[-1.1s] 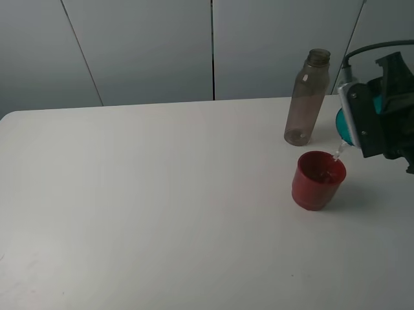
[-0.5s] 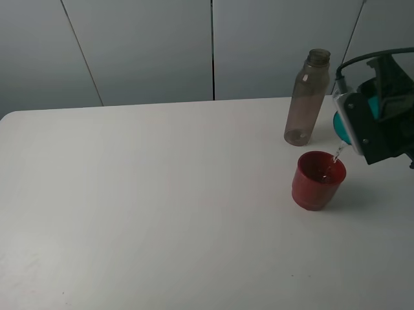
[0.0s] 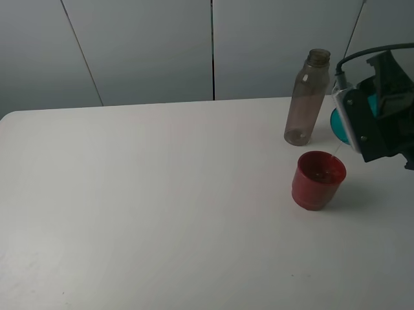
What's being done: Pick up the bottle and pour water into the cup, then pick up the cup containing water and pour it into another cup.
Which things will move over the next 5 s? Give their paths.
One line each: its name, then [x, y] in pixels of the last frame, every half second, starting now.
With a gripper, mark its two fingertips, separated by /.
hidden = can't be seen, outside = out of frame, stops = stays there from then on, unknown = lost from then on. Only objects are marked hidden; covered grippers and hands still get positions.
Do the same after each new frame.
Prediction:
teal translucent cup: [354, 119] [328, 80] [287, 42] [236, 84] [223, 116] [224, 128] [225, 140] [227, 144] stops
black robot gripper: [354, 137]/[351, 100] [316, 105]/[332, 60] [255, 44]/[305, 37] [209, 88]/[250, 76] [202, 119]/[236, 109] [204, 132]/[238, 122] [207, 145]/[240, 134] [205, 131]/[241, 119] [202, 112]/[241, 98] outside outside

